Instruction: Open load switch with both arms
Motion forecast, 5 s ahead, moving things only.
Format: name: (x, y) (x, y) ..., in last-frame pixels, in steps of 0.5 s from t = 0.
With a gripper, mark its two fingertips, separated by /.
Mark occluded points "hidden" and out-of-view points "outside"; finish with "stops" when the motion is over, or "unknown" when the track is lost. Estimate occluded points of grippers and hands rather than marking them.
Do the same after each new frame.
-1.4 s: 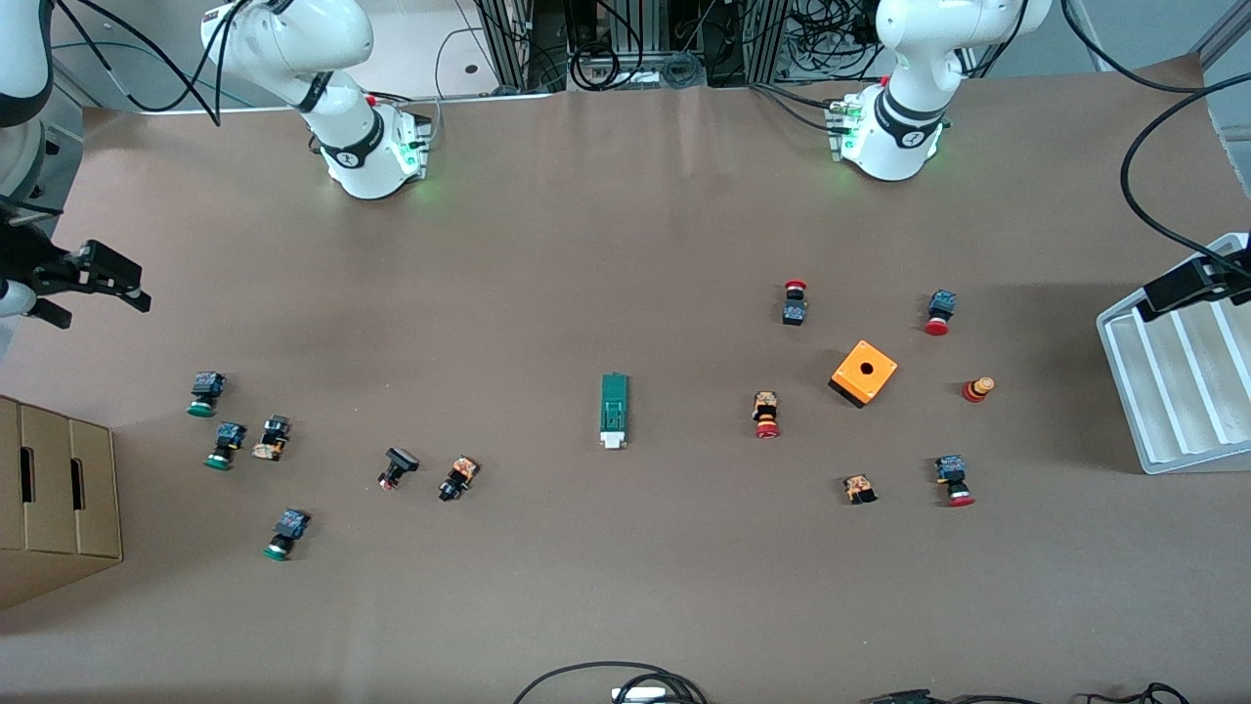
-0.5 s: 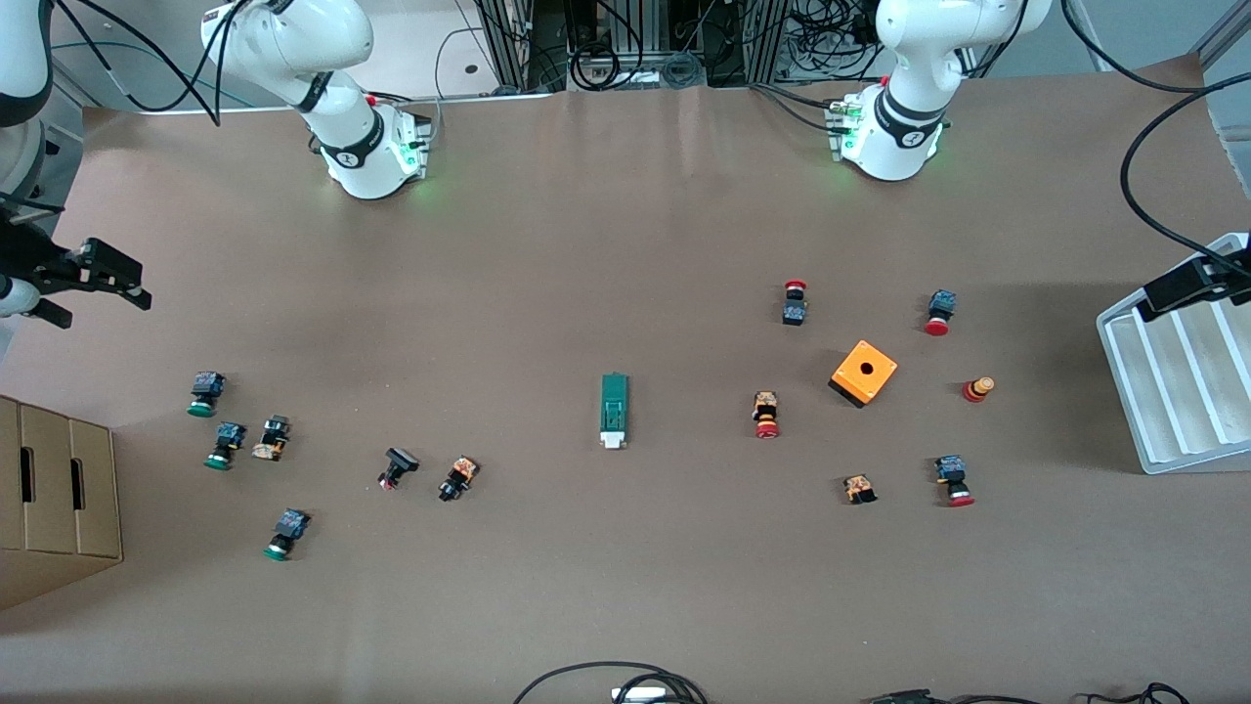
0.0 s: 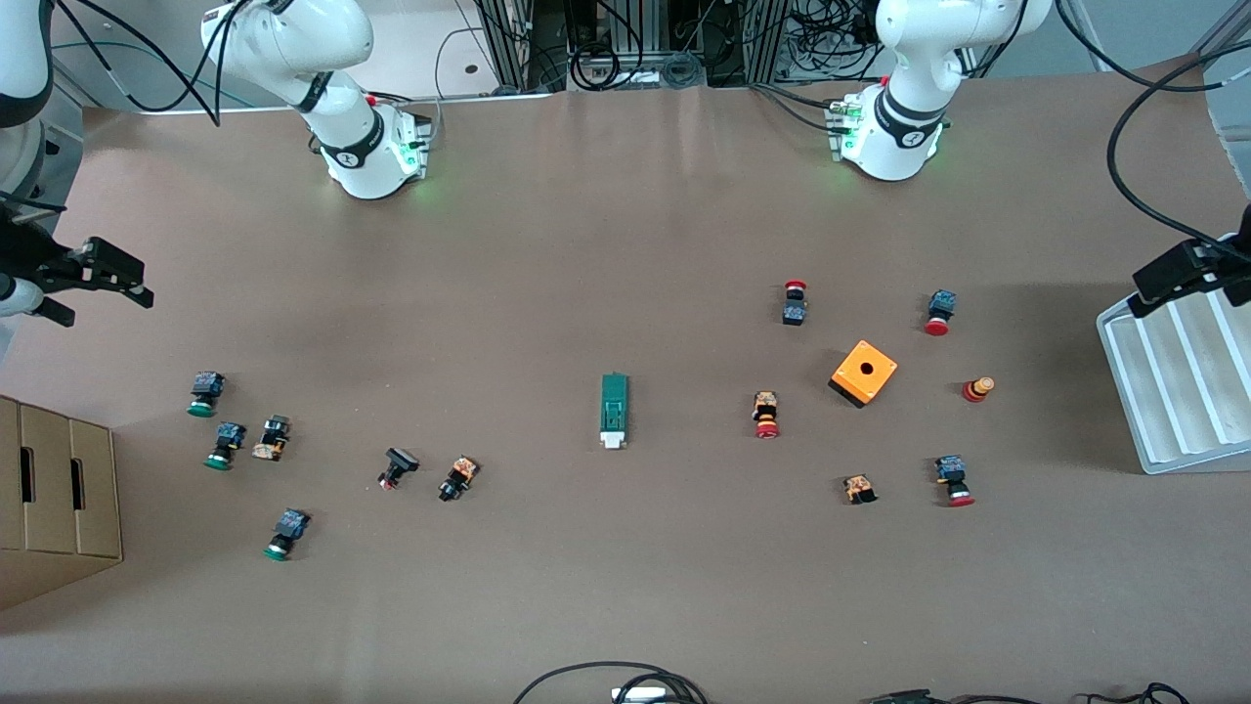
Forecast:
robot's left gripper: (1135, 311)/(1226, 299) (1118, 328)/(1213, 321) (1095, 317)/(1195, 316) (1021, 278)/(1125, 273) (848, 244)/(950, 229) (705, 228)/(795, 207) (625, 248)/(703, 231) (592, 245)/(662, 231) (573, 274)/(635, 264) (569, 311)/(627, 304) (576, 334)/(630, 329)
robot's right gripper: (84, 325)/(154, 308) (85, 323)/(154, 306) (86, 322)/(155, 305) (85, 321)/(154, 305) (82, 321)/(151, 305) (83, 323)/(152, 307) (84, 325)/(152, 309) (87, 326)/(156, 309) (65, 327)/(136, 312) (22, 317)/(95, 304) (73, 326)/(139, 311)

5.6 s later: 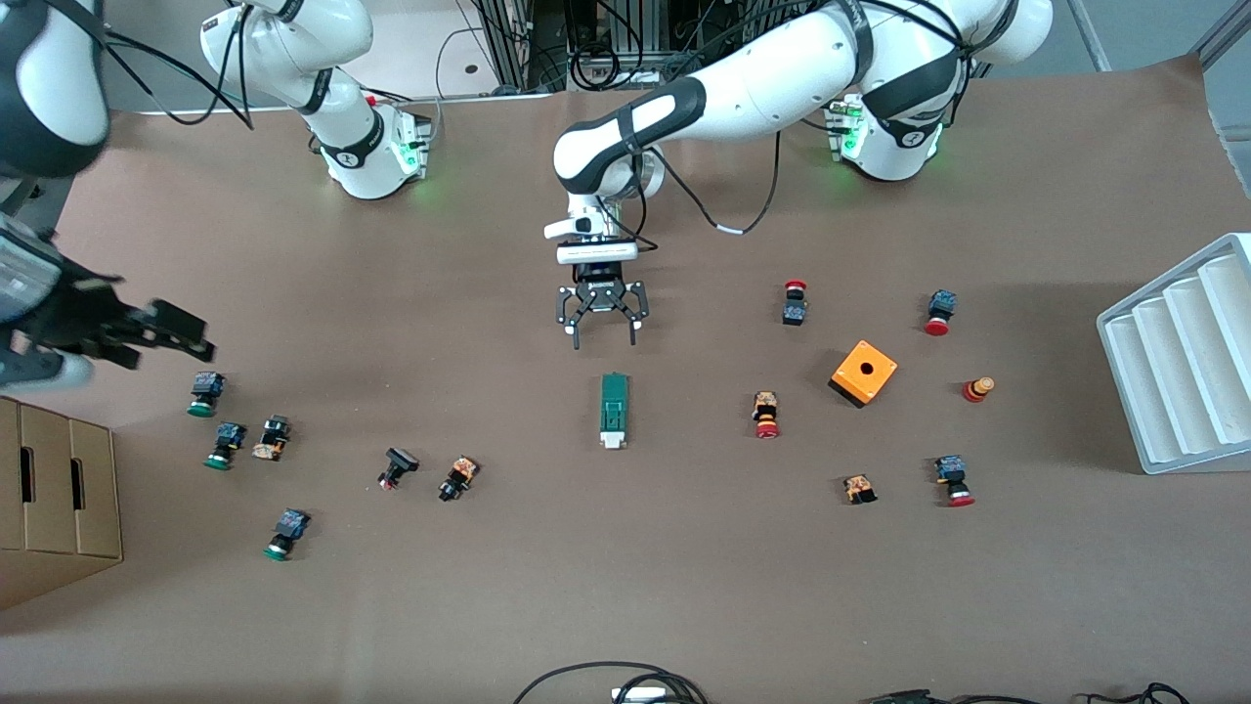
robot's left gripper: (581, 352)/(632, 348) (582, 362)/(632, 358) (592, 374)/(643, 368) (599, 377)/(648, 372) (591, 375)/(640, 371) (596, 381)/(645, 376) (595, 391)/(644, 385) (594, 392)/(643, 388) (592, 390)/(641, 386) stops
robot's right gripper: (148, 367)/(214, 360) (282, 389)/(341, 405) (401, 402)/(446, 439) (495, 406)/(530, 451) (550, 417)/(573, 469) (576, 423)/(593, 475) (594, 427)/(606, 478) (596, 429)/(607, 476) (596, 429)/(606, 477) (599, 430)/(611, 482) (611, 424)/(626, 471)

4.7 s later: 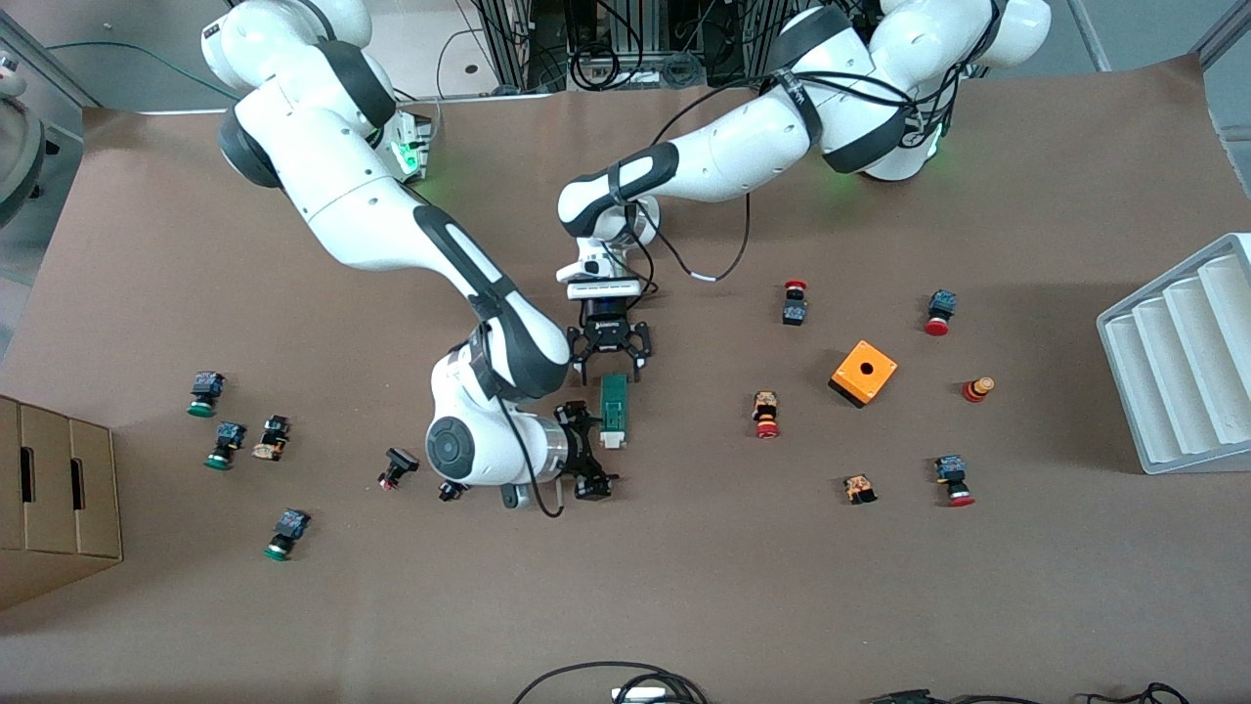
robot's right gripper: (600, 429)/(614, 480) (611, 427)/(625, 470) (613, 432)/(623, 464) (604, 432)/(615, 465) (614, 425)/(621, 458) (617, 423)/(621, 458) (612, 427)/(615, 462) (619, 425)/(621, 453) stops

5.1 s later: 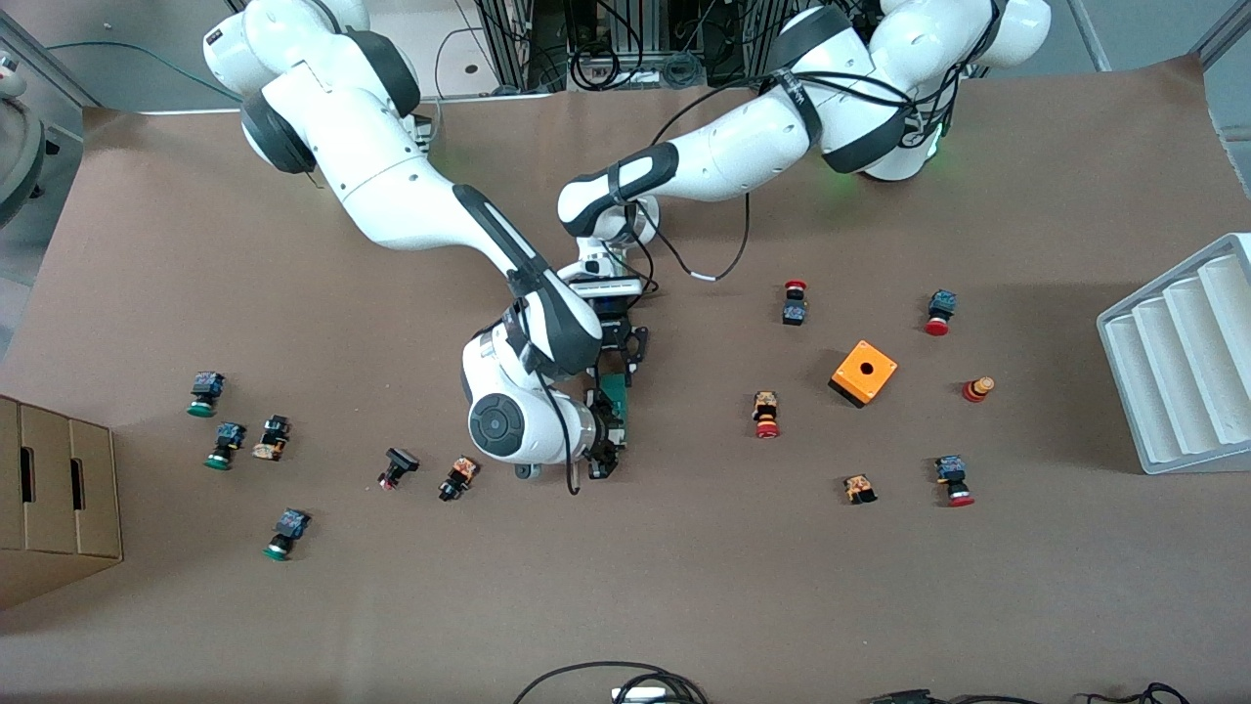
robot's right gripper: (619, 427)/(620, 450) (618, 424)/(619, 445) (618, 423)/(619, 439) (613, 415)/(615, 430) (612, 413)/(614, 429) (614, 412)/(615, 429) (615, 409)/(617, 427) (616, 414)/(617, 423) (616, 405)/(617, 414) (612, 397)/(613, 406) (611, 393)/(613, 403)

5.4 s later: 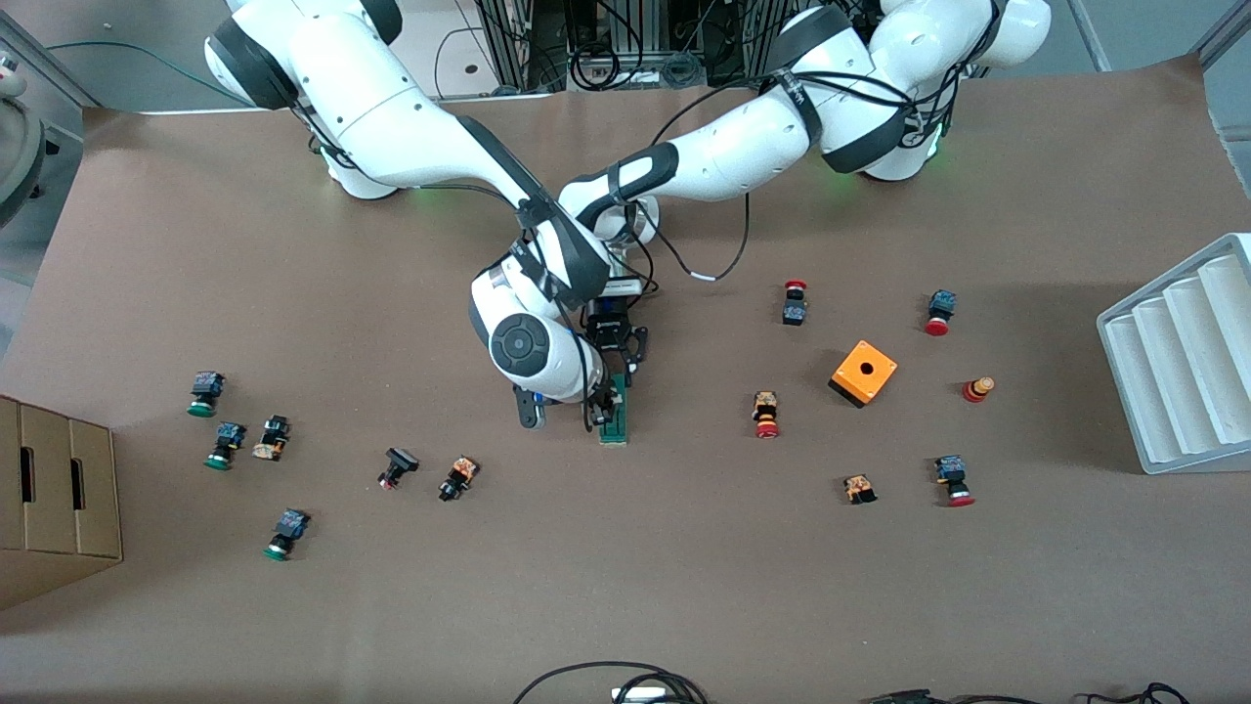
robot's left gripper: (601, 391)/(629, 389) (601, 391)/(629, 389) (601, 391)/(629, 389) (601, 391)/(629, 388) (601, 391)/(629, 388) (600, 391)/(630, 388) (591, 385)/(639, 380) (586, 370)/(634, 360) (576, 350)/(625, 336) (568, 317)/(622, 300) (564, 285)/(622, 267)
robot's right gripper: (611, 390)/(613, 399) (611, 385)/(613, 394) (612, 384)/(614, 393) (613, 386)/(615, 395) (613, 386)/(615, 395) (598, 388)/(601, 405) (524, 377)/(545, 427) (387, 383)/(423, 428) (216, 371)/(264, 396) (109, 357)/(173, 358) (87, 357)/(157, 343)

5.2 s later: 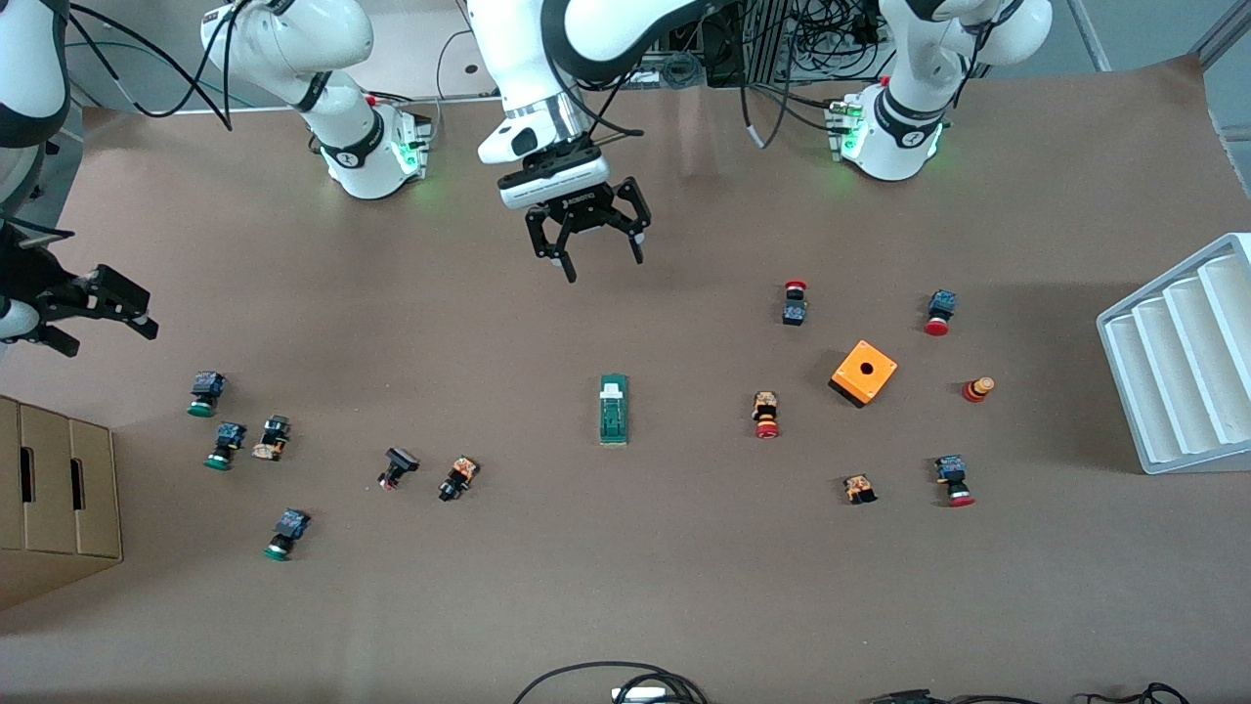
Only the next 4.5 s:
robot's left gripper: (576, 283)/(637, 265) (617, 281)/(687, 264) (699, 294)/(783, 282) (814, 343)/(905, 329) (933, 378)/(1024, 362) (1057, 388)/(1149, 376) (1131, 368)/(1213, 354) (1114, 362)/(1193, 347) (1117, 348)/(1196, 332) (1131, 319)/(1215, 303)

